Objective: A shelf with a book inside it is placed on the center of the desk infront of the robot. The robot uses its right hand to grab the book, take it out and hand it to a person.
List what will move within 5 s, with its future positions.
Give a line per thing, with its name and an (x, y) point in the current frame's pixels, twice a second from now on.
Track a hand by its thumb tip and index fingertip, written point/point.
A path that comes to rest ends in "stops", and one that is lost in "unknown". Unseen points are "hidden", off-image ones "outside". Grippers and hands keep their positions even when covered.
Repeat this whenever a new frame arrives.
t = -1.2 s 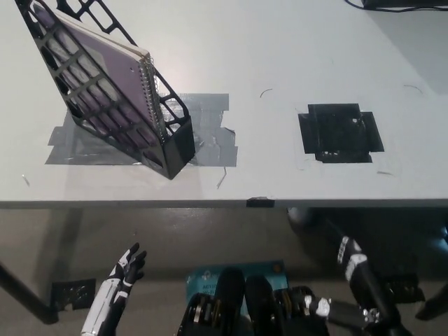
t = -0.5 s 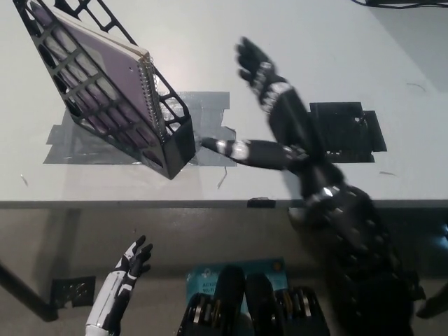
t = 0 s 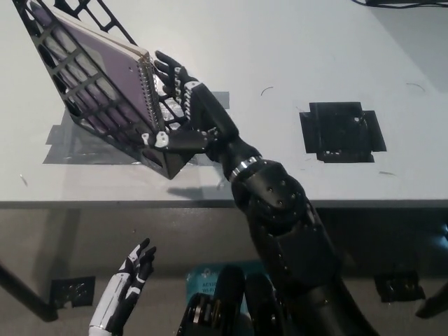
purple spiral notebook: (109, 84) (109, 84) (109, 84) (109, 84) (109, 84) (109, 85) (118, 70) (129, 52) (160, 18) (268, 3) (310, 38)
left robot hand: (153, 269)/(148, 239) (155, 270)/(153, 240) (158, 269)/(155, 238) (159, 264)/(157, 233) (160, 260)/(157, 229) (160, 256)/(159, 226) (161, 256)/(159, 226) (161, 258)/(159, 227) (165, 263)/(160, 228) (165, 263)/(159, 228) (162, 264)/(156, 230)
right robot hand: (130, 136)/(156, 52) (111, 128)/(137, 40) (99, 117)/(124, 32) (90, 114)/(116, 36) (88, 113)/(115, 39) (90, 112)/(119, 51) (108, 87)/(141, 43) (129, 56)/(167, 29) (181, 0)/(218, 0) (299, 0)/(316, 0) (337, 38)/(342, 27)

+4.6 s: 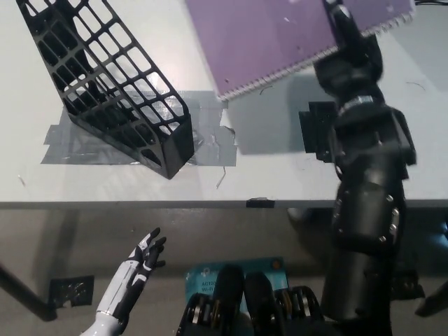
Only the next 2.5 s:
purple spiral notebook: (293, 1) (315, 47) (327, 53) hidden hidden hidden
left robot hand: (165, 263)/(159, 228) (161, 264)/(155, 230) (160, 264)/(154, 230) (160, 264)/(153, 229) stops
right robot hand: (324, 0)/(336, 0) (341, 47)/(343, 34) (343, 73)/(342, 45) (332, 81)/(347, 48) (337, 146)/(365, 52) (309, 270)/(343, 190)
human hand: outside (315, 10)/(323, 34) (317, 4)/(325, 19) outside outside outside

